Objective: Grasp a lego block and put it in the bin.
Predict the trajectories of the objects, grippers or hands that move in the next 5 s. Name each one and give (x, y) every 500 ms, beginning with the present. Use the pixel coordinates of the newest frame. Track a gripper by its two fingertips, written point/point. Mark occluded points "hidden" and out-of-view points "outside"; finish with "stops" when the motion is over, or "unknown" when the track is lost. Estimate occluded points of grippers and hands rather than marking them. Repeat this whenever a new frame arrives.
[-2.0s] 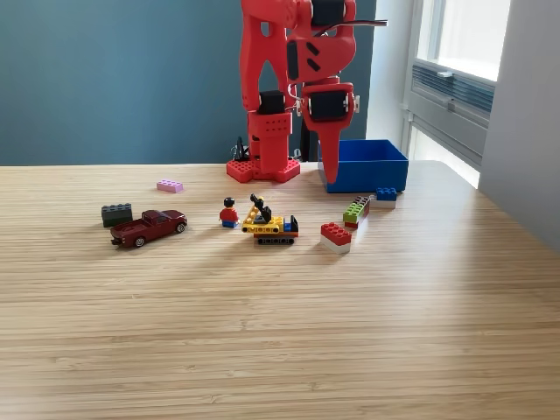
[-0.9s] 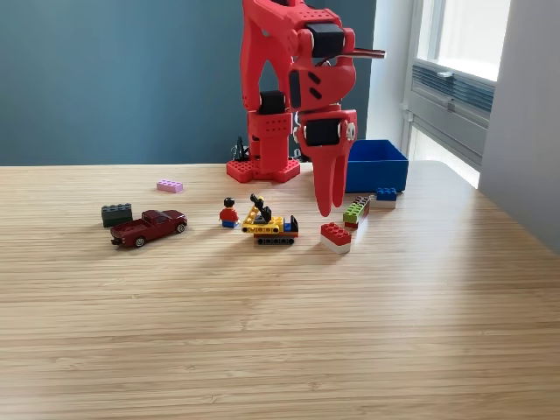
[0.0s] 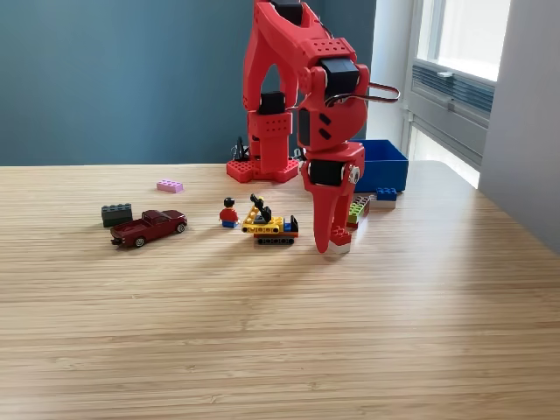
red and white lego block: (335, 237) (340, 234) (351, 210) (382, 161) (396, 143) hidden hidden hidden hidden hidden hidden
gripper: (340, 242)/(326, 253) (332, 242)/(328, 245) (339, 219)/(338, 222) (380, 165)/(384, 167) (411, 142)/(417, 144) (375, 149)/(381, 152) (359, 154)/(374, 164) (402, 137)/(416, 140) (439, 112)/(439, 112) (392, 130)/(392, 130) (364, 135)/(364, 135)

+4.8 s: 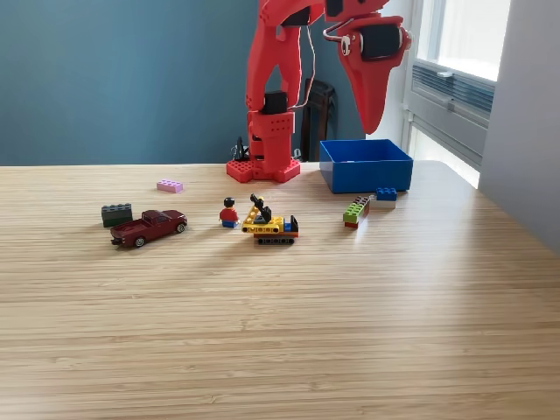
gripper: (370, 135)/(370, 135) (357, 137)/(357, 137) (298, 167)/(298, 167) (203, 188)/(203, 188) (148, 183)/(148, 183) (105, 176)/(105, 176) (126, 200)/(126, 201) (161, 210)/(132, 218) (152, 198)/(122, 207) (131, 193)/(99, 199) (116, 198)/(83, 202)

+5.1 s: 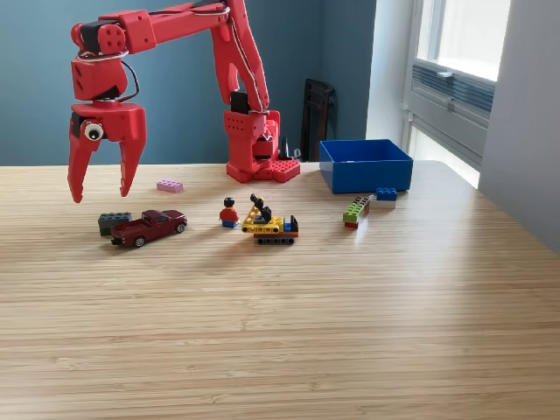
dark gray lego block: (115, 223) (115, 223) (115, 223) (115, 223) (115, 223) (118, 222) (119, 222) (115, 189) (210, 195) (347, 191) (395, 168)
yellow lego crane vehicle: (270, 224) (270, 224) (270, 224) (270, 224) (270, 224) (270, 224) (270, 224) (270, 224) (286, 222) (355, 215) (362, 212)
green and brown lego block: (356, 212) (356, 212) (356, 212) (356, 212) (356, 212) (356, 212) (356, 212) (356, 212) (358, 211) (364, 205) (369, 202)
gripper: (120, 200)/(87, 204) (128, 204)/(94, 209) (136, 219)/(102, 227) (133, 222)/(101, 229) (130, 223)/(98, 230) (134, 226)/(108, 232) (135, 226)/(111, 231) (127, 189)/(101, 193) (224, 202)/(208, 215) (359, 182)/(364, 194) (403, 162)/(419, 171)

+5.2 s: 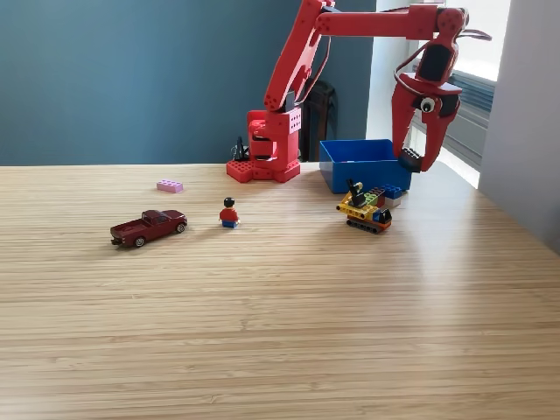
dark gray lego block: (410, 160) (417, 134) (402, 119) (395, 108) (394, 120) (383, 160) (360, 161) stops
gripper: (399, 161)/(416, 170) (407, 140)/(426, 146) (390, 121)/(409, 124) (399, 90)/(421, 87) (378, 111)/(398, 112) (375, 112)/(406, 115) (370, 113)/(400, 114) (336, 128)/(359, 132) (324, 143)/(343, 146) (282, 169)/(288, 178) (230, 174)/(227, 186)

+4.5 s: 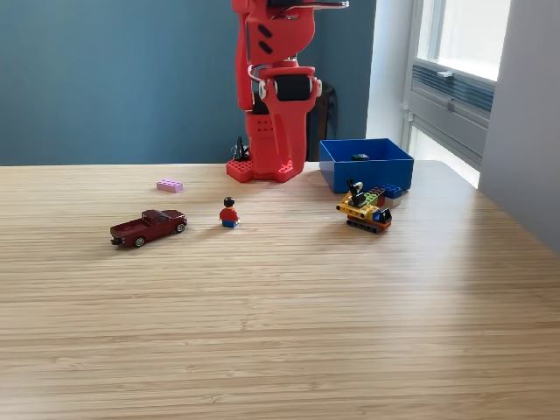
dark red toy pickup truck: (149, 228) (149, 228) (149, 228) (149, 228) (149, 228) (149, 228) (149, 228) (145, 228) (141, 227) (152, 224) (165, 211)
gripper: (282, 169)/(288, 178) (230, 174)/(227, 186) (194, 172)/(191, 185) (176, 177)/(167, 189) (165, 201)/(130, 215) (186, 208)/(133, 217) (185, 228)/(127, 230) (163, 230)/(104, 224) (163, 240)/(140, 237) (164, 242)/(147, 240) (176, 222)/(158, 222)

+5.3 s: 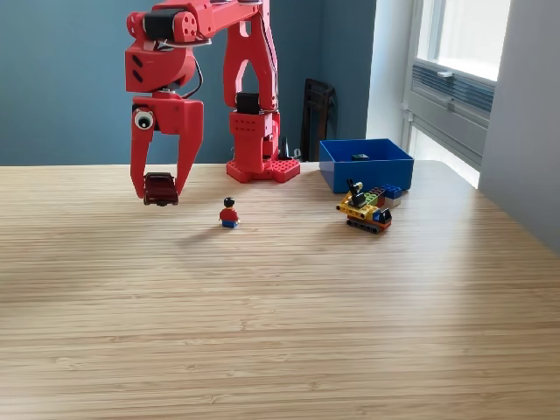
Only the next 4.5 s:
dark red toy pickup truck: (161, 189) (249, 165) (333, 143) (385, 132) (381, 128) (380, 126) (366, 146) (357, 162) stops
gripper: (172, 199)/(151, 198) (247, 167)/(229, 168) (342, 149)/(338, 153) (382, 140)/(391, 145) (376, 133)/(389, 138) (374, 132)/(387, 137) (374, 133)/(395, 140) (385, 132)/(394, 136) (350, 141)/(354, 143) (343, 142)/(347, 145)

